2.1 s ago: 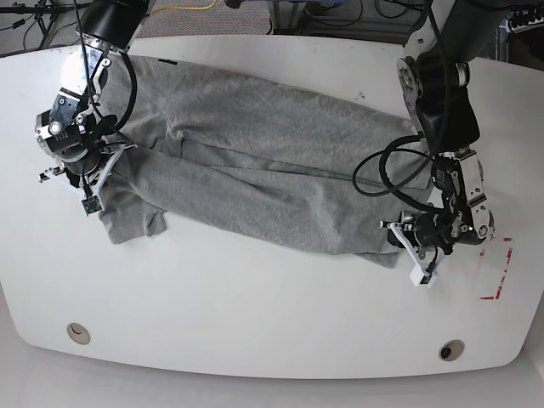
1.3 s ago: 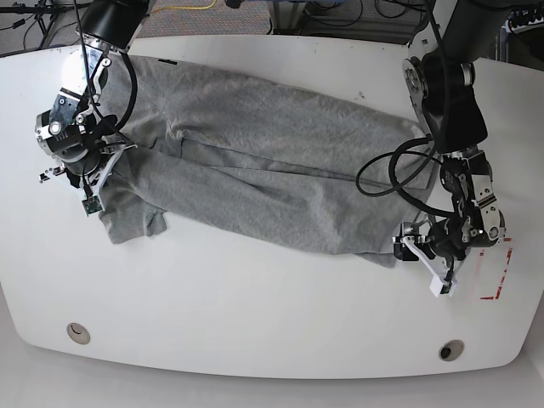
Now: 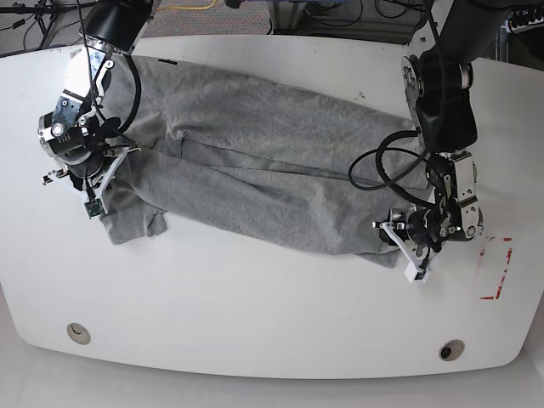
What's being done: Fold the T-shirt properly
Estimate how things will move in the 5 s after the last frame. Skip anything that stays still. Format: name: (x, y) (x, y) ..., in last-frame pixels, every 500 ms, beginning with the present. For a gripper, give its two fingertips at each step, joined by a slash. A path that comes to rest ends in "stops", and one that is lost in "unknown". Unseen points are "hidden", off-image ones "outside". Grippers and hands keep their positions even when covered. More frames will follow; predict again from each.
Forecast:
robot's left gripper: (391, 239)/(384, 239) (384, 238)/(383, 238) (394, 263)/(393, 263) (406, 274)/(405, 274) (431, 283)/(430, 283) (424, 268)/(423, 268) (425, 258)/(401, 259) (407, 247)/(385, 250) (396, 245)/(374, 248) (399, 244)/(376, 245) (407, 247)/(384, 248)
robot's right gripper: (106, 188)/(103, 189) (105, 188)/(103, 189) (100, 202)/(98, 203) (93, 215)/(90, 216) (81, 214)/(79, 215) (84, 208)/(81, 208) (86, 205)/(83, 205) stops

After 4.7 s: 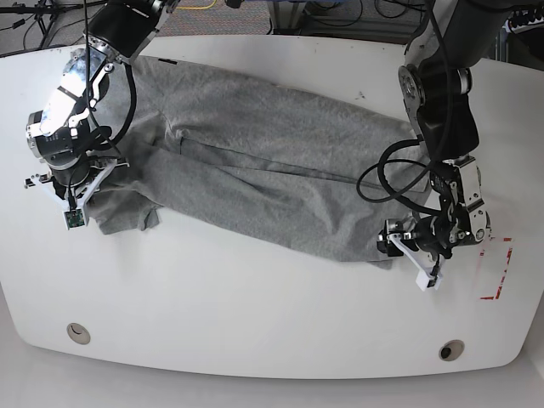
grey T-shirt: (254, 159) (254, 159) (254, 159) (254, 159) (254, 159) (254, 159) (254, 159) (255, 162) (261, 172) (264, 176) (265, 169)
robot's left gripper: (406, 248)/(382, 249) (407, 245)/(383, 246) (395, 244)/(371, 243) (385, 244)/(362, 243) (372, 243)/(359, 241) (367, 242)/(366, 242) (371, 242)/(371, 242) (383, 263)/(382, 263) (409, 284)/(408, 284) (435, 286)/(434, 285) (444, 263)/(443, 262)
robot's right gripper: (88, 202)/(85, 202) (88, 202)/(86, 202) (88, 202)/(86, 202) (88, 202)/(86, 202) (88, 202)/(85, 202) (88, 202)/(86, 202) (88, 202)/(85, 202) (86, 204)/(83, 205) (79, 218)/(77, 218) (74, 207)/(71, 207) (72, 185)/(69, 186)

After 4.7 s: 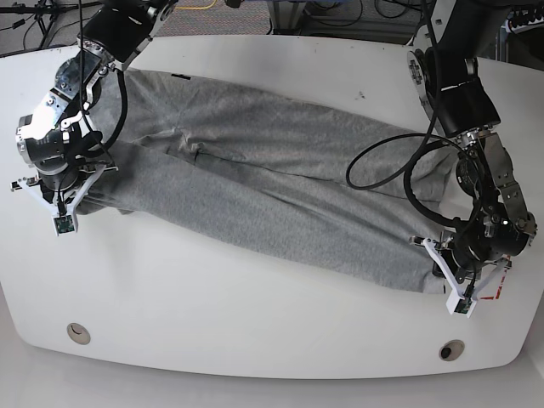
grey T-shirt: (264, 176) (266, 165) (268, 154) (269, 147) (269, 146) (269, 145) (269, 144) (268, 147) (263, 158) (259, 156) (257, 152)
robot's left gripper: (437, 275)/(436, 274) (446, 248)/(445, 248) (450, 222)/(449, 222) (446, 200)/(445, 200) (454, 195)/(446, 192) (470, 209)/(441, 197) (448, 229)/(420, 217) (437, 184)/(422, 178) (428, 173)/(413, 166) (424, 149)/(409, 141) (434, 163)/(418, 155)
robot's right gripper: (74, 202)/(71, 203) (77, 172)/(74, 172) (95, 142)/(92, 143) (103, 130)/(100, 131) (116, 116)/(93, 121) (123, 125)/(78, 135) (144, 154)/(114, 159) (143, 120)/(135, 120) (127, 153)/(120, 153) (123, 163)/(116, 164) (115, 184)/(84, 195)

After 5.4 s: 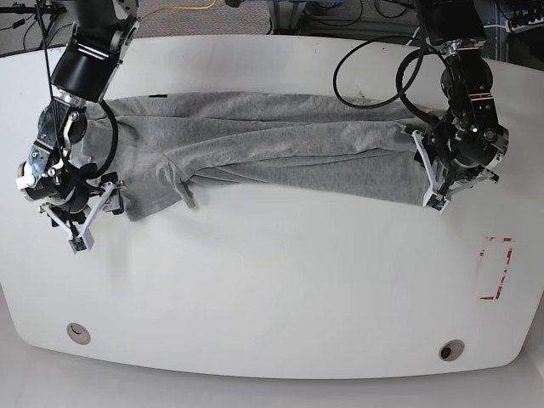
robot's left gripper: (440, 176)/(424, 168) (443, 186)/(427, 178) (443, 188)/(427, 180) (443, 188)/(427, 179) (442, 192)/(425, 184) (439, 185)/(423, 176) (438, 180)/(422, 172) (437, 180)/(421, 173) (436, 180)/(421, 172) (436, 180)/(421, 172) (432, 173)/(416, 165)
robot's right gripper: (121, 212)/(91, 218) (133, 205)/(106, 206) (150, 209)/(123, 209) (147, 207)/(140, 208) (152, 205)/(151, 206) (142, 202)/(140, 202) (155, 172)/(154, 172) (157, 145)/(156, 146) (163, 125)/(158, 128) (141, 139)/(115, 151) (141, 161)/(123, 164)

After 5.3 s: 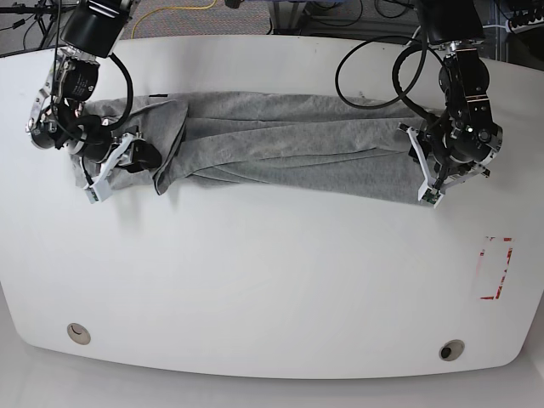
robot's left gripper: (432, 171)/(417, 163) (432, 171)/(417, 163) (434, 185)/(418, 177) (435, 191)/(419, 183) (446, 193)/(430, 189) (458, 193)/(429, 189) (453, 162)/(431, 166) (446, 160)/(425, 164) (420, 167)/(402, 172) (404, 158)/(401, 159) (393, 169)/(390, 168)
robot's right gripper: (155, 167)/(142, 169) (198, 162)/(186, 166) (172, 184)/(157, 192) (154, 179)/(139, 187) (150, 153)/(142, 156) (160, 144)/(153, 147) stops

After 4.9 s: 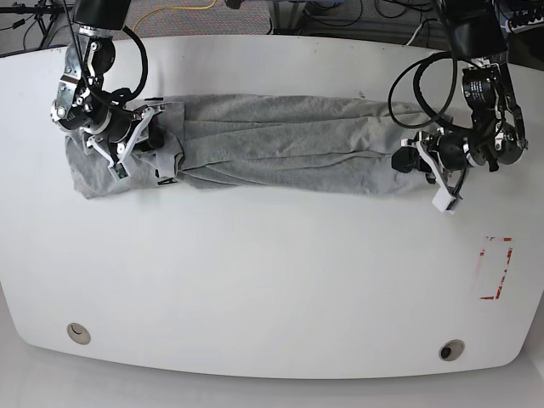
grey T-shirt: (252, 145) (237, 145) (227, 145) (220, 146) (212, 146) stops
robot's left gripper: (398, 171)/(395, 170) (358, 161)/(355, 158) (305, 171)/(301, 168) (285, 179)/(281, 176) (278, 187)/(275, 184) (274, 198)/(258, 186) (283, 212)/(268, 201) (371, 186)/(362, 181) (330, 169)/(322, 163) (266, 142)/(262, 132) (272, 187)/(267, 175)

